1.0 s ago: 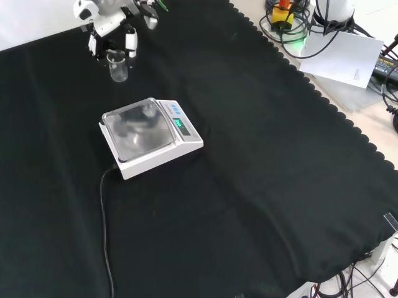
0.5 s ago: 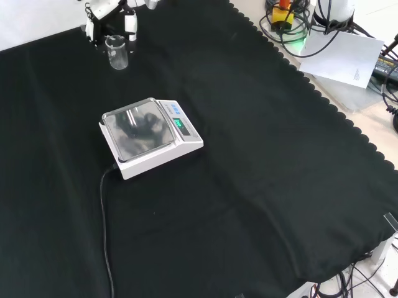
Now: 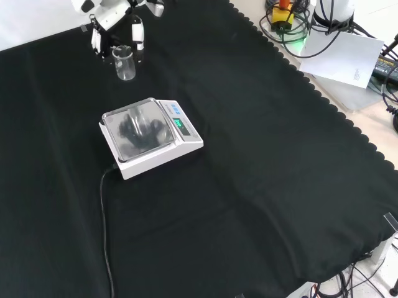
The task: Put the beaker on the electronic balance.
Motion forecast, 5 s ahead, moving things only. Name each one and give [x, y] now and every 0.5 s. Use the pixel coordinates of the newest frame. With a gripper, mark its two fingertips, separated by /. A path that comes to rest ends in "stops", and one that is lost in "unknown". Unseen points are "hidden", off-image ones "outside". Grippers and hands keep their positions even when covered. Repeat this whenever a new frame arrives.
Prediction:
clear glass beaker: [124, 63] [117, 79] [122, 89] [130, 96] [133, 98] [133, 98] [134, 104] [131, 112] [138, 111] [135, 108] [130, 112]
robot gripper: [109, 61]/[139, 60] [100, 77]/[132, 75] [105, 88]/[137, 84] [113, 97]/[144, 91] [116, 100]/[147, 94] [117, 100]/[147, 94] [117, 107]/[147, 98] [116, 115]/[145, 107] [124, 117]/[153, 108] [122, 116]/[150, 108] [115, 117]/[144, 109]

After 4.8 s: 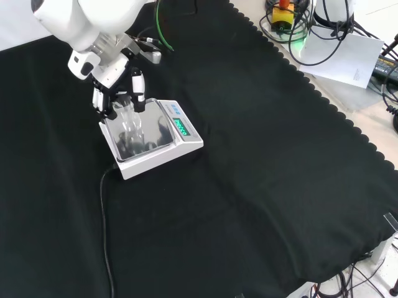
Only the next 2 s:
robot gripper: [112, 116]/[139, 109] [119, 119]/[150, 110] [88, 114]/[146, 104] [115, 77]/[160, 72] [142, 40]/[173, 40]

